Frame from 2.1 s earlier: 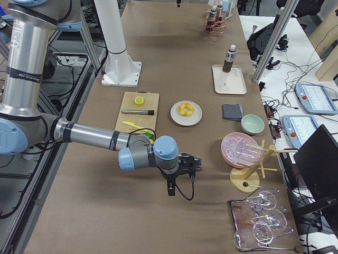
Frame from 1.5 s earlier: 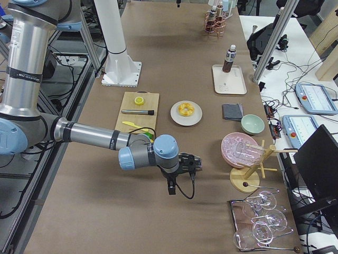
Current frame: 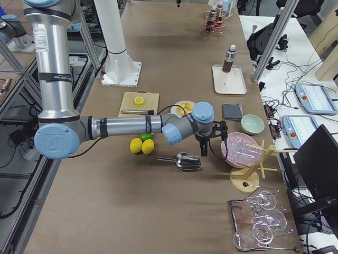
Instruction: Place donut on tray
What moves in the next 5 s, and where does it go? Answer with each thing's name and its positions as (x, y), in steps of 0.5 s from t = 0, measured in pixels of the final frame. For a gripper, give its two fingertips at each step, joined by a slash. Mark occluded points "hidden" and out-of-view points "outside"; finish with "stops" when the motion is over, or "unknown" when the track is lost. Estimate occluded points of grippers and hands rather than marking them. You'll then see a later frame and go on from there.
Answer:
white plate: (186, 113) (186, 113) (186, 113) (186, 113) (186, 113) (186, 113) (187, 112) (187, 109) (188, 106) (194, 99) (206, 88)
yellow glazed donut: (186, 110) (186, 110) (186, 110) hidden hidden hidden hidden hidden hidden hidden (209, 82)
left gripper: (204, 156)/(203, 152) (201, 131)/(201, 127) (196, 125)/(195, 121) (190, 128)/(191, 123) (186, 130)/(187, 125) (184, 128)/(185, 124) (182, 125)/(183, 122) (182, 123)/(184, 119) (183, 120)/(184, 117) (189, 113)/(190, 109) (200, 100)/(201, 98)

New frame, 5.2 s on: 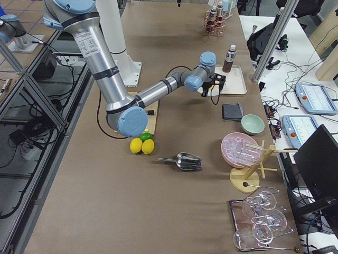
white plate: (209, 85) (217, 81) (225, 79) (225, 80) stops
yellow glazed donut: (209, 82) (217, 79) (225, 76) (225, 77) stops
left gripper: (204, 97)/(205, 94) (212, 91)/(213, 89) (218, 87)/(219, 85) (218, 88)/(220, 86) (219, 90)/(220, 87) (212, 104)/(213, 101) (202, 122)/(203, 118) (193, 142)/(193, 137) (181, 168)/(181, 163) (169, 194)/(169, 189) (165, 197)/(165, 192)

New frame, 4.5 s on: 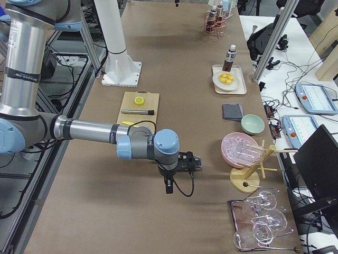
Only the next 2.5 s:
left gripper: (170, 194)/(170, 189) (166, 197)/(166, 192) (162, 201)/(162, 196) stops

